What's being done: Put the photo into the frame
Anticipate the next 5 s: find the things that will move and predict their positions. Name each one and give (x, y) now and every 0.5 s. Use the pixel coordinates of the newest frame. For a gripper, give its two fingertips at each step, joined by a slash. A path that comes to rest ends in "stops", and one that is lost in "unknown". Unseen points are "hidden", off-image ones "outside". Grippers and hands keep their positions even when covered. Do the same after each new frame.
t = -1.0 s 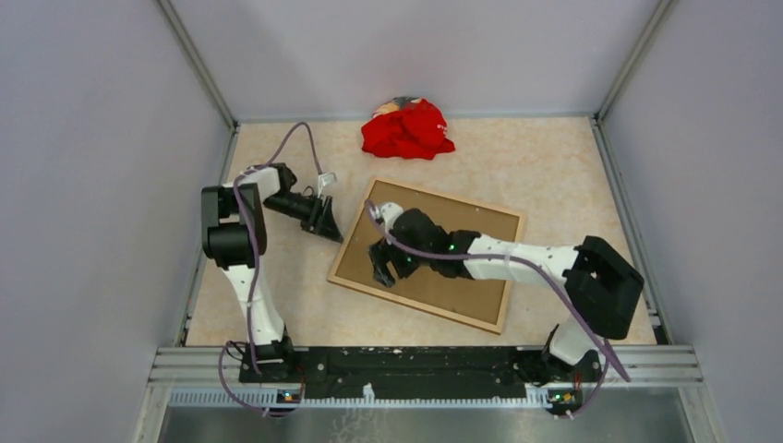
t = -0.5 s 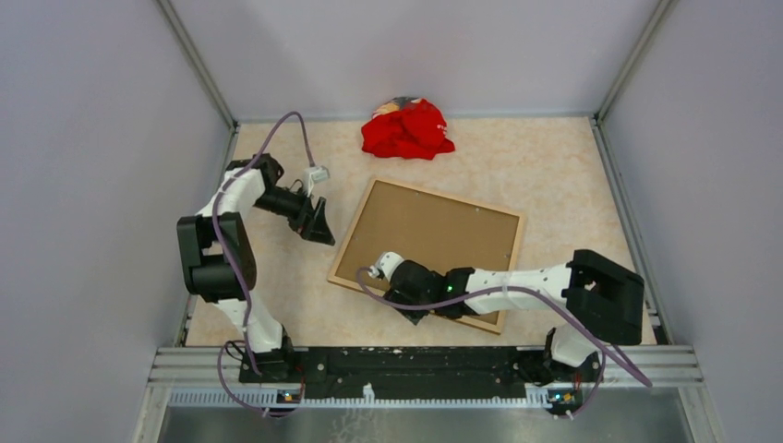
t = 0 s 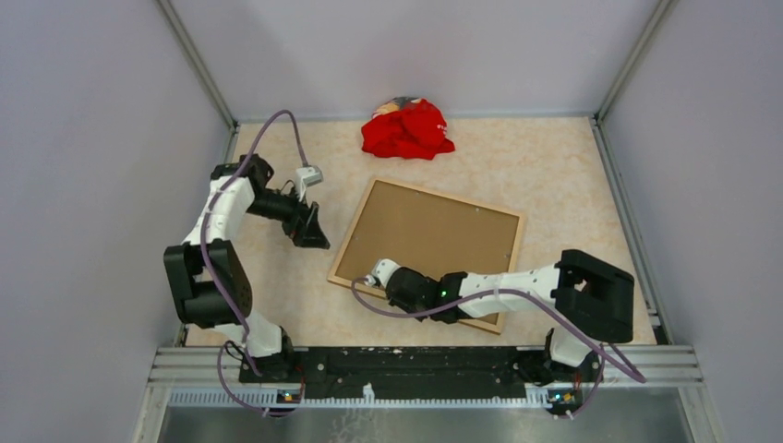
wooden picture frame: (432, 250) (434, 245) (413, 248) (412, 244) (412, 236) (409, 227) (410, 218) (421, 214) (441, 234) (427, 236) (421, 244)
robot's left gripper: (320, 228)/(330, 245) (320, 245)/(323, 280) (328, 226)/(325, 258) (335, 237)/(334, 243) (336, 222)/(335, 230) (335, 220)/(334, 228) (329, 192)/(333, 230) (293, 140)/(314, 175) (296, 168)/(319, 193) (300, 189)/(322, 209) (299, 194)/(322, 213)
robot's right gripper: (411, 303)/(414, 298) (400, 284)/(401, 283) (380, 274)/(381, 273) (378, 269)/(382, 262) (391, 272)/(406, 240) (403, 255)/(411, 232) (404, 237)/(406, 230) (429, 173)/(435, 169) (490, 210)/(495, 212) (474, 233)/(479, 235) (464, 238)/(487, 248)

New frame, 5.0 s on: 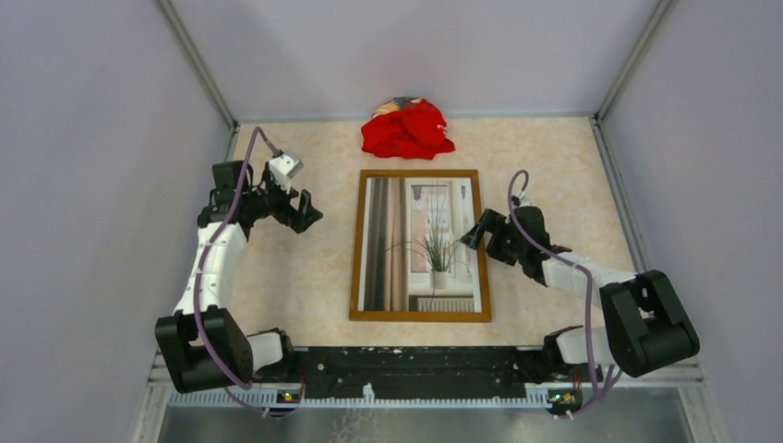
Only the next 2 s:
robot's left gripper: (299, 194)/(321, 213) (293, 201)/(318, 215) (299, 220)/(325, 228) (301, 221)/(328, 231) (298, 208)/(328, 215)
robot's right gripper: (464, 239)/(489, 250) (499, 220)/(531, 232) (551, 226)/(585, 243) (541, 215)/(576, 226) (537, 207)/(572, 216)

